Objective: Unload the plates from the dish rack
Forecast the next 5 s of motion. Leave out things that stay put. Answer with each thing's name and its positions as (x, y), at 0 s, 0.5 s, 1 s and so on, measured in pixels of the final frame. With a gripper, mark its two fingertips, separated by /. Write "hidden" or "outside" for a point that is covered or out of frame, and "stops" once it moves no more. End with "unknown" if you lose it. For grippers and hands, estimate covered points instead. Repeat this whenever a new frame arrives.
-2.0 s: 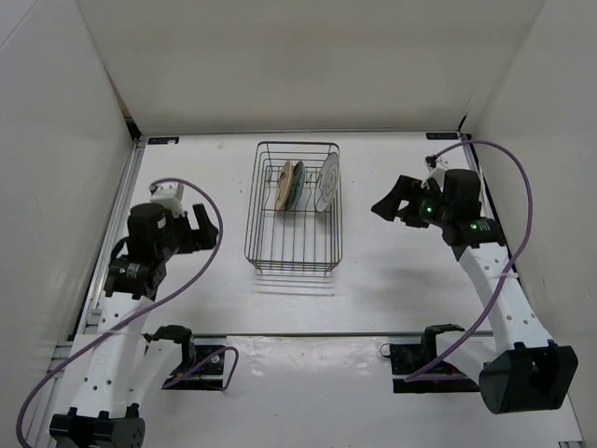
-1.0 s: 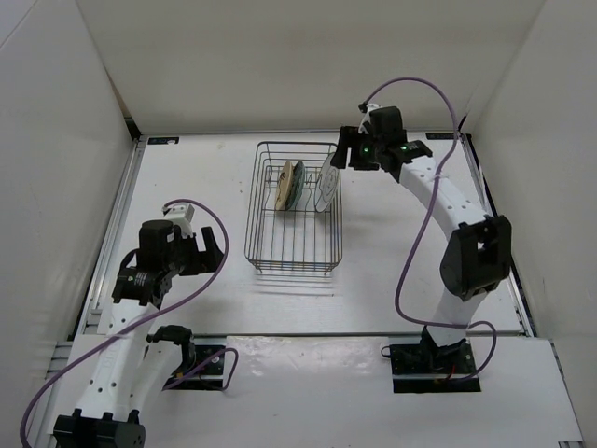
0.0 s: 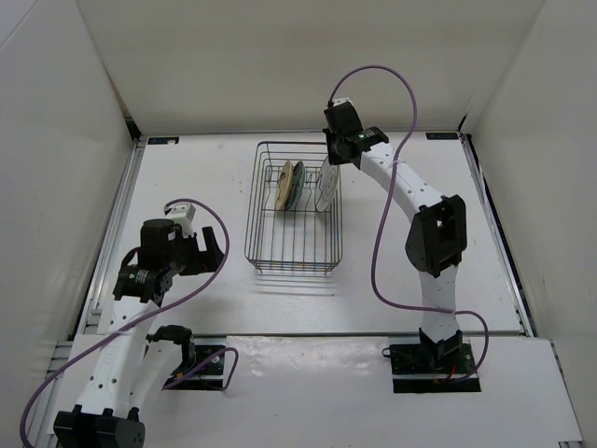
white plate with dark rim: (326, 182) (328, 182) (352, 189) (389, 222) (396, 235) (391, 238) stops
robot's left gripper: (194, 259)/(224, 256) (194, 259)/(224, 257) (194, 259)/(223, 256) (194, 259)/(224, 257) (196, 259)/(225, 257) (198, 261)/(226, 258) (200, 262)/(228, 260) (202, 262)/(230, 260) (194, 267)/(224, 262) (179, 280)/(209, 270) (220, 202)/(247, 199)
robot's right gripper: (337, 158)/(337, 158) (340, 156)/(340, 156) (357, 124)/(357, 124) (426, 200)/(426, 200) (429, 239)/(429, 239) (420, 251)/(420, 251) (416, 260)/(418, 263) (414, 258)/(420, 264) (411, 255)/(428, 271) (409, 241)/(429, 253) (396, 269)/(416, 280)

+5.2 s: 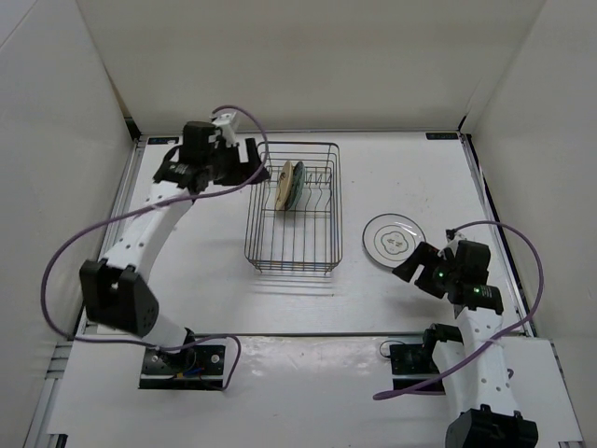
beige plate: (284, 186) (284, 186) (284, 186) (284, 186) (269, 177) (233, 163) (206, 231) (205, 245) stops
robot's left gripper: (243, 177)/(269, 176) (267, 173)/(294, 180) (269, 179)/(291, 185) (290, 182)/(293, 182) (281, 166)/(282, 166) (242, 156)/(244, 156) (214, 230)/(218, 231) (218, 233)/(229, 235) (213, 224)/(230, 226) (254, 150)/(283, 153) (298, 166)/(322, 174)
robot's right gripper: (394, 270)/(415, 281) (390, 277)/(410, 288) (388, 277)/(409, 288) (387, 278)/(407, 289) (387, 278)/(407, 289) stops

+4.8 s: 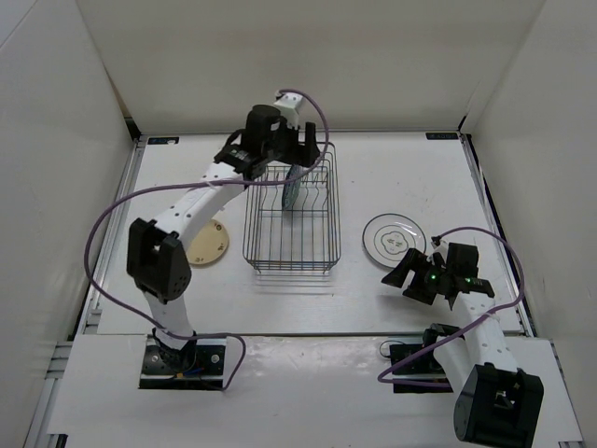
blue-green patterned plate: (291, 186) (291, 186) (291, 186) (290, 179) (281, 159) hidden (214, 247) (205, 241) (201, 239) stops
robot's left gripper: (292, 145)/(318, 152) (298, 172)/(321, 181) (301, 177)/(309, 180) (300, 179)/(303, 179) (298, 149)/(300, 149) (228, 199)/(230, 200) (211, 233)/(217, 236) (205, 232)/(221, 240) (201, 229)/(229, 240) (192, 241)/(225, 247) (184, 267)/(216, 273)
robot's right gripper: (383, 279)/(403, 291) (383, 279)/(402, 291) (382, 280)/(401, 293) (382, 281)/(401, 293) (382, 280)/(401, 293) (381, 280)/(401, 293) (381, 280)/(400, 292) (380, 280)/(399, 292) (380, 280)/(399, 292) (382, 267)/(401, 279) (382, 250)/(401, 260)

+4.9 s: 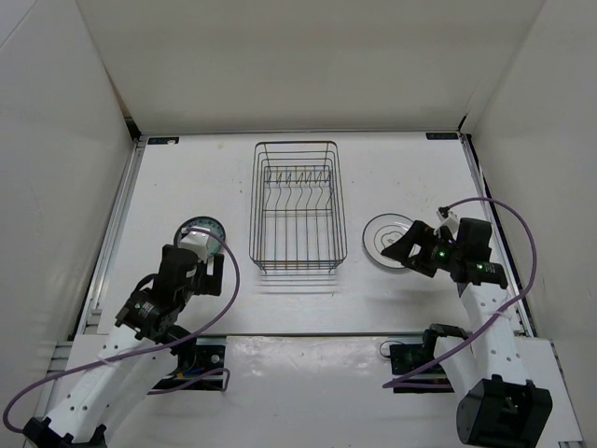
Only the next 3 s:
robot's right gripper: (383, 251)/(401, 261) (374, 244)/(393, 251) (362, 258)/(383, 261) (364, 266)/(388, 267) (363, 266)/(389, 265) (361, 268)/(387, 267) (365, 266)/(391, 264)

